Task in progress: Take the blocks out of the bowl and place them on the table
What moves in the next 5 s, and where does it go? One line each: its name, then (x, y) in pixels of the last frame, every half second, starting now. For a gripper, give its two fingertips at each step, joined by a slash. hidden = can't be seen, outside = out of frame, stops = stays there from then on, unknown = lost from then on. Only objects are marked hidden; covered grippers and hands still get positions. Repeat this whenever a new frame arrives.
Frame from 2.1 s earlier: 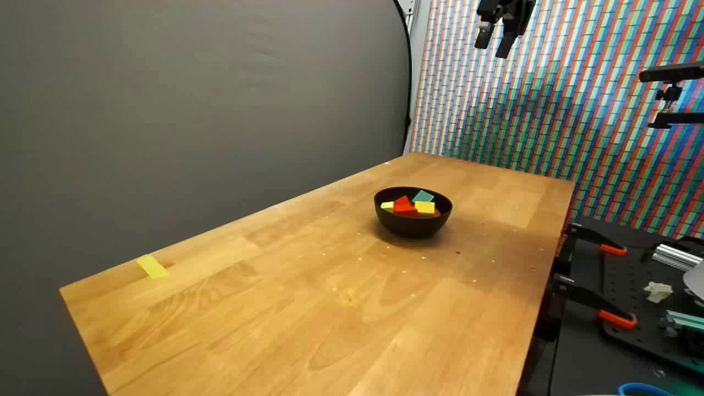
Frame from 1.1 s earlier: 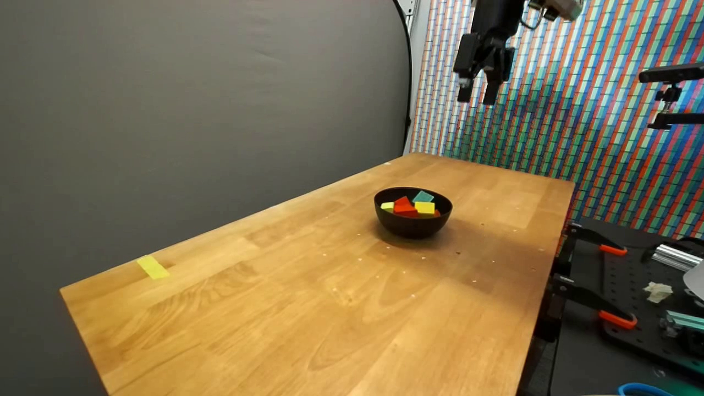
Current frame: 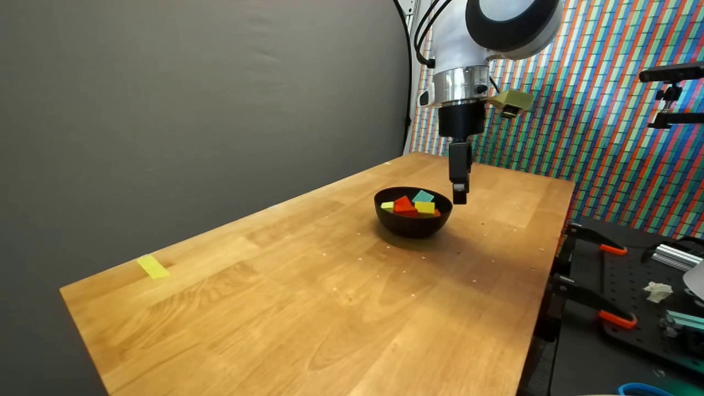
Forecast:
yellow pentagonal block: (425, 208) (425, 208) (425, 208) (425, 206) (425, 207) (425, 208) (424, 208) (421, 206) (410, 203) (381, 198) (370, 263)
gripper: (463, 193)/(460, 204) (472, 188)/(475, 195) (441, 197)/(442, 211) (401, 191)/(399, 205) (393, 188)/(391, 201) (408, 184)/(406, 197) (429, 201)/(427, 214) (431, 216)/(431, 223) (421, 206)/(421, 212) (386, 186)/(389, 195) (381, 268)/(388, 280)

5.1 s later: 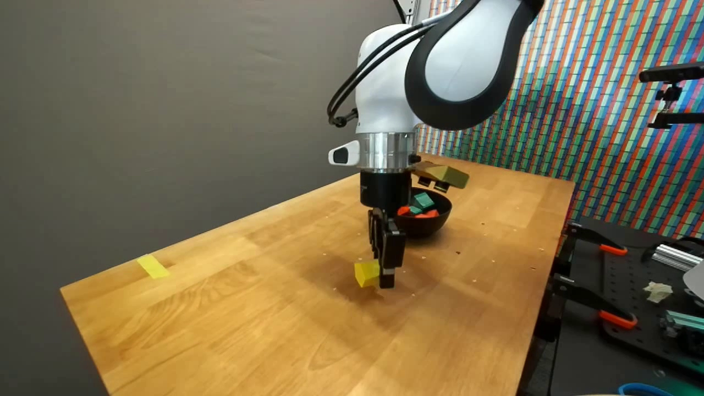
gripper: (380, 273)/(386, 286) (358, 234)/(365, 252) (382, 168)/(381, 181) (400, 168)/(399, 181) (410, 203)/(411, 215) (408, 210)/(411, 223) (398, 212)/(403, 225) (398, 219)/(400, 224) (387, 192)/(387, 192) (398, 187)/(401, 195) (409, 194)/(413, 210)

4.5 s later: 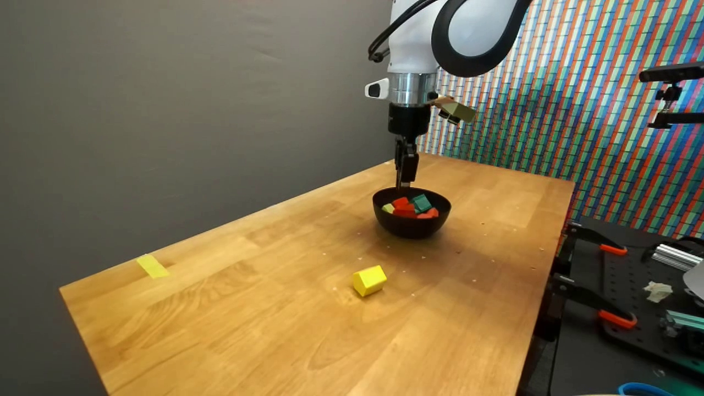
red triangular block: (405, 212) (404, 212) (404, 212) (383, 212) (347, 215) (322, 224) (310, 239) stops
gripper: (400, 188)/(402, 196) (409, 195)/(413, 211) (412, 211)/(415, 224) (402, 206)/(403, 215) (358, 190)/(365, 203) (316, 222)/(321, 237) (311, 197)/(312, 212) (351, 155)/(341, 158) (372, 164)/(359, 166) (401, 160)/(385, 172) (420, 187)/(406, 201)

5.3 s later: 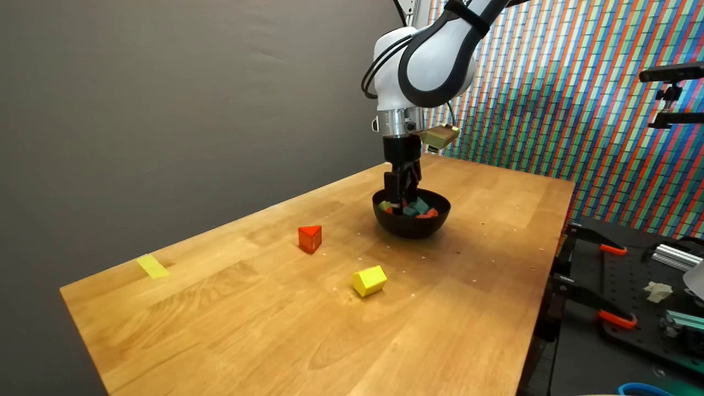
red polygonal block: (403, 204) hidden hidden hidden (404, 185) (438, 157) (450, 173) (428, 188) stops
teal triangular block: (419, 206) (411, 206) (406, 206) (405, 201) (414, 185) (448, 160) (460, 175) (438, 184) stops
gripper: (412, 203)/(399, 218) (404, 210)/(392, 224) (398, 212)/(390, 223) (397, 210)/(390, 221) (401, 168)/(392, 176) (442, 149)/(430, 154) (457, 169)/(443, 173) (446, 161)/(426, 166) (424, 166)/(404, 170) (417, 180)/(398, 186) (411, 192)/(394, 200)

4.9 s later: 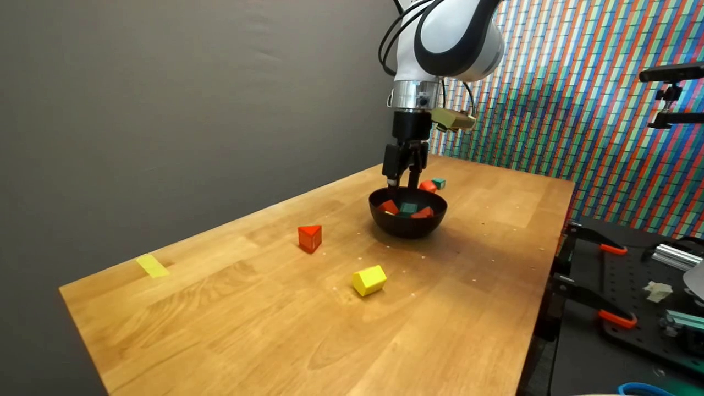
pale yellow cube: (389, 216) hidden hidden hidden hidden (393, 147) (384, 164) (373, 178) (369, 184) stops
gripper: (411, 189)/(394, 197) (409, 211)/(393, 221) (405, 219)/(389, 229) (393, 220)/(386, 224) (401, 190)/(394, 192) (405, 148)/(399, 149) (391, 172)/(385, 175) (383, 180)/(374, 184) (412, 163)/(392, 168) (419, 164)/(399, 171) (403, 191)/(381, 200)

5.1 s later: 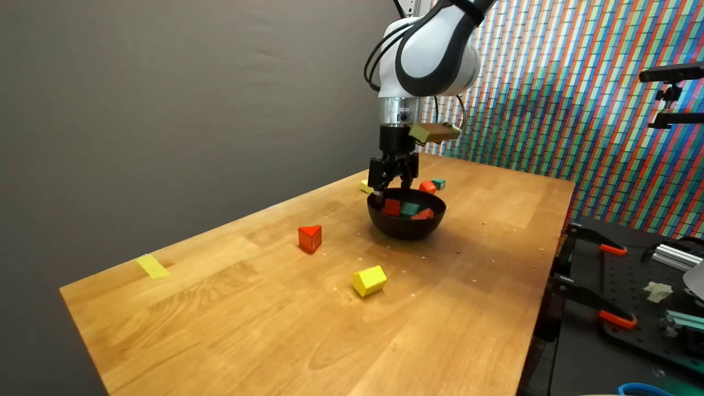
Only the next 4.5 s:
red cube: (391, 207) (391, 207) (391, 207) (390, 207) (394, 201) (428, 184) (490, 170) (497, 186) (493, 205) (494, 207)
gripper: (404, 198)/(382, 207) (407, 208)/(385, 218) (406, 203)/(385, 213) (400, 207)/(386, 214) (396, 201)/(386, 206) (434, 181)/(422, 183) (501, 167)/(487, 171) (506, 182)/(492, 186) (498, 196)/(476, 200) (471, 165)/(445, 167)

